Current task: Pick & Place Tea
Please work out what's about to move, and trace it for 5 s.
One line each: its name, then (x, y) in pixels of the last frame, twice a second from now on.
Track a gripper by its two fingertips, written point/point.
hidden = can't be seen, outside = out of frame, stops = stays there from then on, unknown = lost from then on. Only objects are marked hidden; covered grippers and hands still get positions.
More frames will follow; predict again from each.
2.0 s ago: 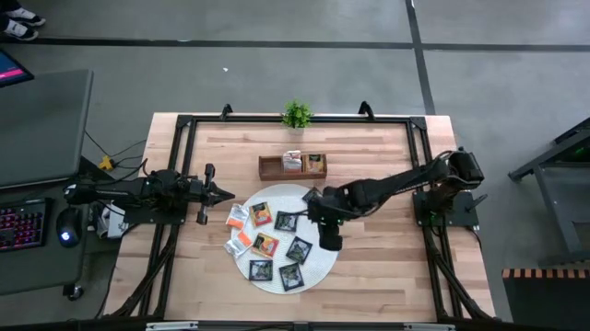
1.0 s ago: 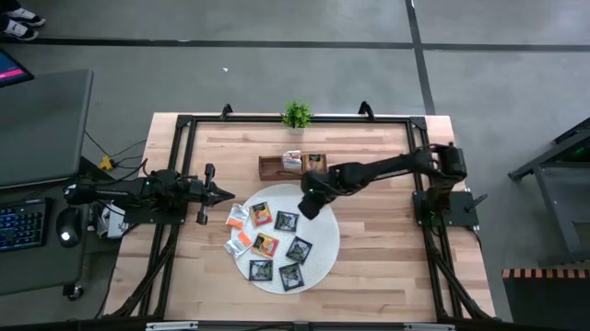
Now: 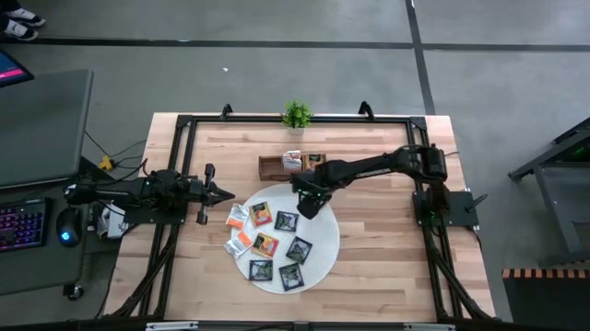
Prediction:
robot's right gripper: (313, 204)/(322, 194) (314, 207)/(323, 198) (314, 208)/(322, 200) (316, 205)/(318, 203) (309, 200)/(310, 199) (282, 175)/(283, 175) (270, 169)/(271, 169) (271, 166)/(272, 165) (270, 166)/(272, 166) (267, 166)/(274, 164) (265, 166)/(274, 164)

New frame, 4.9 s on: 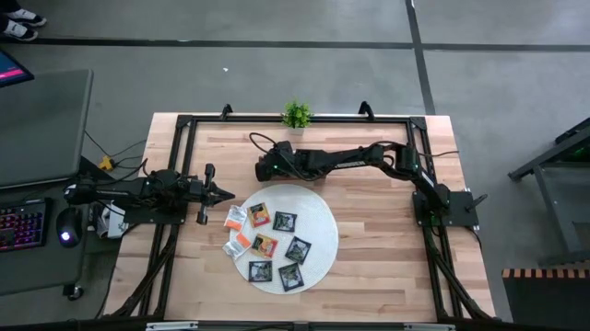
robot's right gripper: (266, 166)/(275, 164) (261, 168)/(269, 164) (278, 213)/(282, 204) (293, 225)/(295, 214) (288, 226)/(291, 216) (287, 229)/(290, 216) (288, 231)/(290, 214) (288, 233)/(290, 216) (288, 232)/(290, 218) (289, 227)/(290, 221) (288, 221)/(288, 221)

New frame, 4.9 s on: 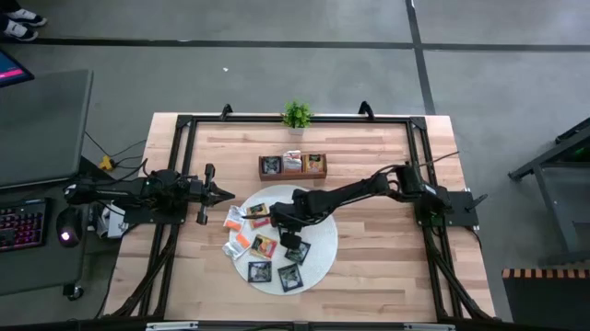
robot's right gripper: (289, 224)/(289, 223) (277, 199)/(277, 199) (272, 169)/(272, 169) (269, 168)/(269, 168) (270, 165)/(270, 165) (270, 165)/(271, 165) (268, 166)/(272, 164) (262, 166)/(271, 163) (264, 167)/(273, 163) (279, 209)/(284, 199) (301, 245)/(296, 234)

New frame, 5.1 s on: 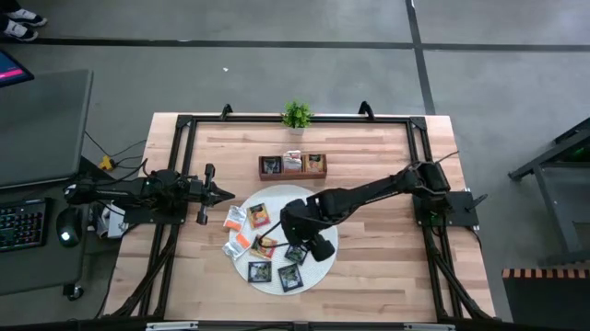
robot's right gripper: (303, 246)/(296, 235) (308, 255)/(299, 247) (303, 261)/(292, 255) (301, 262)/(291, 256) (301, 259)/(291, 253) (299, 259)/(294, 255) (297, 258)/(297, 257) (294, 249)/(294, 249) (279, 236)/(279, 236) (264, 191)/(264, 191) (263, 164)/(263, 164)

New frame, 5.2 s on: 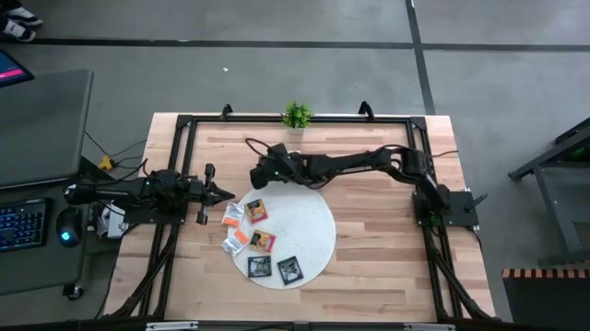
robot's right gripper: (262, 166)/(262, 166) (268, 160)/(268, 160) (269, 158)/(269, 158) (266, 161)/(266, 161) (266, 157)/(266, 157) (265, 156)/(266, 156) (265, 157)/(265, 157) (261, 156)/(268, 155) (262, 156)/(266, 155) (270, 169)/(270, 168) (273, 172)/(273, 172)

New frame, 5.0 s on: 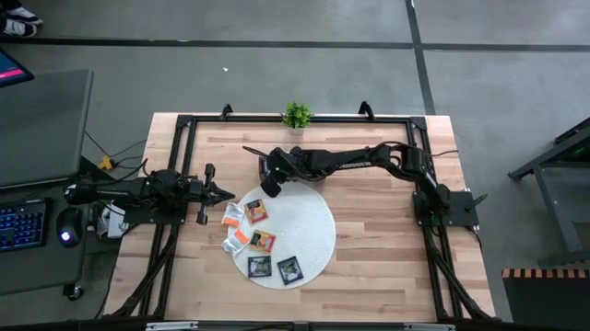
robot's right gripper: (273, 172)/(273, 172) (272, 169)/(272, 169) (266, 169)/(266, 169) (275, 196)/(275, 196) (316, 247)/(316, 247) (317, 268)/(317, 268) (281, 276)/(281, 276) (279, 277)/(286, 272) (283, 266)/(295, 261) (282, 272)/(294, 267) (284, 273)/(296, 268)

